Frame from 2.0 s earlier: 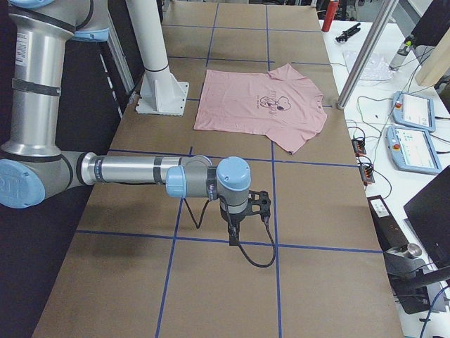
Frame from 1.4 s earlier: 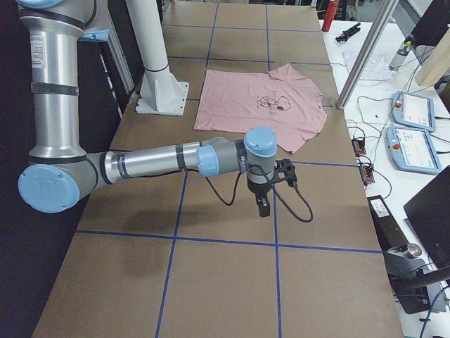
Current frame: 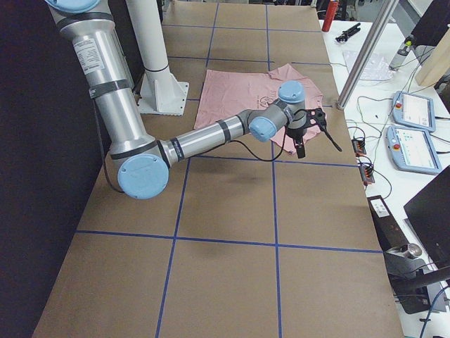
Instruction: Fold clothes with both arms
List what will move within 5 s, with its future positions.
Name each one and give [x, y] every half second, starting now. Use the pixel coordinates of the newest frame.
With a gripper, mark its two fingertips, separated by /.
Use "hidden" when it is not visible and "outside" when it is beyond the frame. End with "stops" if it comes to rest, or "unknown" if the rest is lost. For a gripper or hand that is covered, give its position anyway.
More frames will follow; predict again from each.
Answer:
robot's left gripper: [284, 3]/[277, 8] [284, 4]/[276, 9] [284, 4]/[276, 9] [284, 4]/[276, 9] [284, 4]/[276, 9] [284, 4]/[276, 9] [284, 4]/[276, 9] [284, 4]/[276, 9] [284, 4]/[276, 9] [284, 4]/[276, 9] [283, 12]/[278, 18]
robot's right gripper: [296, 139]/[301, 156] [299, 142]/[301, 153] [293, 143]/[294, 152] [292, 145]/[294, 154] [292, 147]/[293, 155] [291, 149]/[292, 156] [292, 151]/[292, 152] [295, 132]/[295, 133] [294, 110]/[294, 111] [292, 106]/[291, 108] [298, 97]/[299, 108]

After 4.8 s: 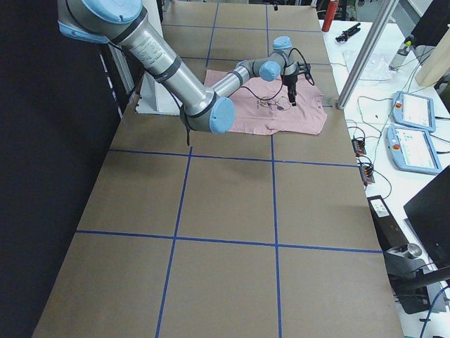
robot's left gripper: [283, 8]/[276, 13] [286, 23]/[283, 29] [288, 45]/[288, 50] [288, 58]/[288, 63] [288, 64]/[288, 68] [288, 66]/[288, 68] [287, 68]/[287, 68] [289, 67]/[289, 67] [292, 72]/[292, 72] [290, 82]/[290, 82] [287, 78]/[288, 83]
robot's right gripper: [295, 97]/[294, 106] [300, 108]/[304, 122] [295, 122]/[300, 137] [294, 123]/[300, 139] [294, 124]/[300, 140] [294, 125]/[299, 140] [294, 125]/[299, 140] [294, 124]/[299, 140] [293, 124]/[299, 140] [293, 124]/[299, 140] [288, 117]/[293, 133]

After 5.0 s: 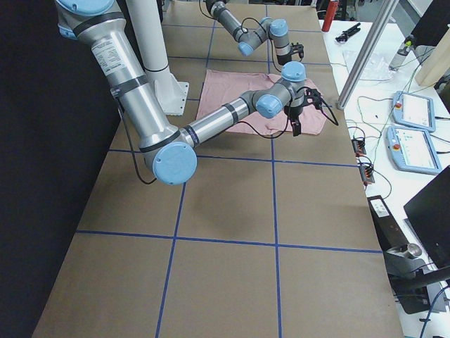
robot's left gripper: [288, 79]/[288, 83] [274, 67]/[273, 74] [246, 63]/[245, 68] [223, 67]/[224, 72] [213, 71]/[214, 75] [210, 71]/[211, 75] stops
robot's right gripper: [289, 118]/[294, 134] [266, 105]/[266, 120] [230, 108]/[226, 123] [214, 111]/[208, 124] [209, 112]/[203, 123] [209, 112]/[203, 123] [208, 112]/[202, 123] [207, 112]/[201, 124] [204, 113]/[197, 126] [199, 119]/[192, 128] [198, 124]/[191, 131]

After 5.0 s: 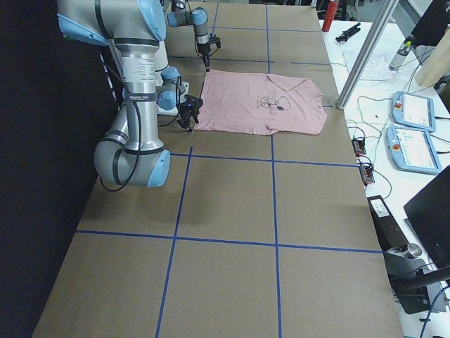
pink t-shirt: [259, 104] [259, 104] [259, 104] [259, 104] [257, 102] [254, 98] [230, 88] [239, 94] [244, 96] [249, 97] [251, 97]
robot's left gripper: [208, 73]/[208, 73] [208, 73]/[208, 73] [208, 73]/[208, 73] [208, 73]/[208, 73] [207, 72]/[207, 72] [201, 59]/[201, 59] [192, 28]/[192, 28] [202, 35]/[202, 35] [225, 40]/[225, 40] [253, 47]/[253, 48] [271, 57]/[271, 59]
robot's right gripper: [198, 124]/[191, 131] [199, 125]/[194, 132] [199, 124]/[195, 129] [199, 126]/[199, 126] [201, 124]/[201, 124] [199, 111]/[199, 111] [191, 86]/[191, 86] [204, 83]/[204, 83] [240, 90]/[240, 90] [269, 101]/[269, 101] [286, 111]/[285, 113]

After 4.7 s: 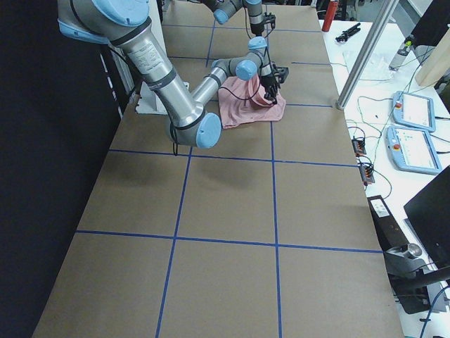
pink t-shirt: [251, 97] [252, 97] [252, 97] [252, 96] [252, 96] [252, 96] [252, 96] [251, 94] [260, 90] [273, 85] [278, 82]
robot's left gripper: [262, 53]/[262, 53] [272, 54]/[271, 59] [265, 45]/[262, 53] [243, 53]/[242, 60] [230, 65]/[230, 70] [226, 68]/[225, 72] [224, 71]/[224, 72] [228, 68]/[228, 68] [254, 59]/[254, 59] [289, 59]/[289, 59] [302, 55]/[302, 58]
robot's right gripper: [276, 105]/[276, 105] [289, 109]/[288, 114] [287, 99]/[286, 111] [282, 97]/[281, 109] stops

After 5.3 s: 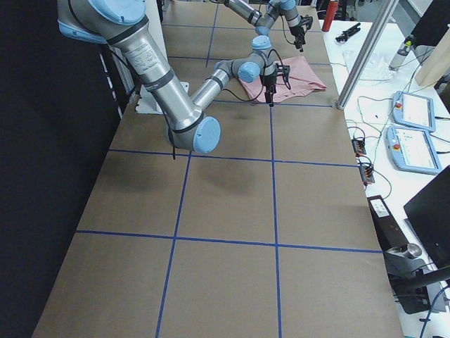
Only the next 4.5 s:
pink t-shirt: [281, 80] [281, 80] [281, 80] [281, 80] [281, 80] [280, 80] [280, 81] [275, 84] [266, 90] [256, 96]
robot's left gripper: [304, 47]/[302, 53] [303, 41]/[299, 49] [303, 40]/[299, 49] [302, 40]/[298, 49] [301, 40]/[298, 49] [301, 40]/[298, 49] [300, 39]/[297, 48] [298, 39]/[294, 47] stops
robot's right gripper: [275, 94]/[272, 106] [272, 89]/[267, 99] [268, 89]/[263, 97] [261, 92]/[257, 98] [258, 95]/[254, 101] [256, 97]/[252, 102] [255, 99]/[255, 99] [256, 99]/[256, 99] [238, 108]/[237, 109] [216, 107]/[215, 108]

